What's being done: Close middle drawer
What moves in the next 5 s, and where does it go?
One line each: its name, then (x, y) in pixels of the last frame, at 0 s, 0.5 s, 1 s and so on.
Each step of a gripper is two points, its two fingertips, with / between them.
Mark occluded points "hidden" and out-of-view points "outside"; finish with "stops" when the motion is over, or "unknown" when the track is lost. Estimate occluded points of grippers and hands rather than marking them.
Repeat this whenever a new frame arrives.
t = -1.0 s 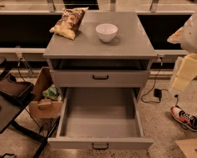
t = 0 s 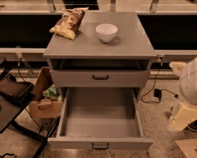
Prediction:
grey drawer with black handle: (100, 118) (100, 118) (100, 118) (100, 118) (100, 118) (100, 118) (100, 118) (100, 118) (100, 118) (100, 117) (100, 114)
robot gripper: (170, 64)/(171, 129) (159, 106)/(158, 137) (154, 127)/(152, 144) (152, 138)/(150, 150) (150, 149)/(147, 157) (134, 150)/(131, 157) (121, 152)/(117, 157) (119, 154)/(116, 157) outside outside (106, 151)/(104, 154)

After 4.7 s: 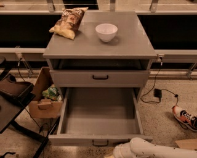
grey drawer with black handle: (100, 116) (100, 113) (100, 110) (100, 107) (100, 104) (100, 101) (100, 99) (100, 98) (100, 97) stops
robot gripper: (107, 154)/(104, 157) (105, 150)/(103, 152) (104, 144)/(103, 146) (104, 138)/(103, 140) (103, 132)/(102, 134) (103, 123)/(102, 126) (102, 118)/(102, 120) (102, 115)/(101, 117) (102, 113)/(101, 115) (102, 110)/(101, 112) (104, 114)/(105, 116)

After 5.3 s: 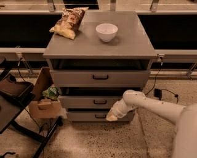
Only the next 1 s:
robot gripper: (107, 118)/(108, 120) (117, 120)/(119, 123) (127, 123)/(129, 125)

